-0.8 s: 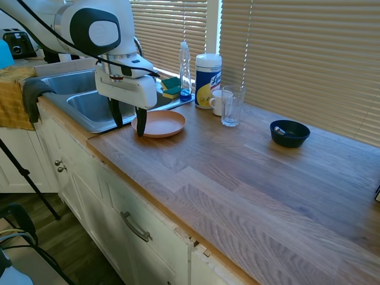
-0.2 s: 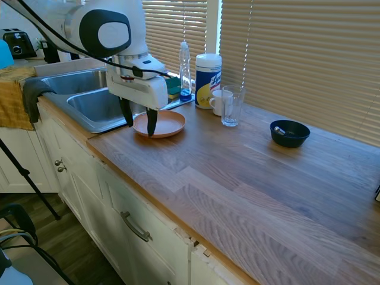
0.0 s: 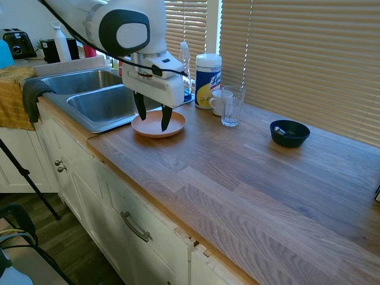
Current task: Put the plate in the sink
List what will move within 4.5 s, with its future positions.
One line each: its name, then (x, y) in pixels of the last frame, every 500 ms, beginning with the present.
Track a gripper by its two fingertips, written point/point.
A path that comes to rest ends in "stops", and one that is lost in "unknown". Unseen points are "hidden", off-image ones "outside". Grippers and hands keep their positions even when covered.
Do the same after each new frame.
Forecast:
orange plate: (159, 123) (159, 123) (159, 123) (158, 123) (158, 123) (157, 123) (152, 116) (142, 113) (129, 117) (116, 122)
gripper: (164, 129)/(145, 119) (183, 127)/(166, 115) (183, 135)/(166, 122) (180, 136)/(164, 123) (177, 135)/(168, 128) (179, 136)/(172, 130) (172, 125)/(172, 125) (154, 97)/(154, 97) (134, 96)/(134, 96) (131, 113)/(131, 113)

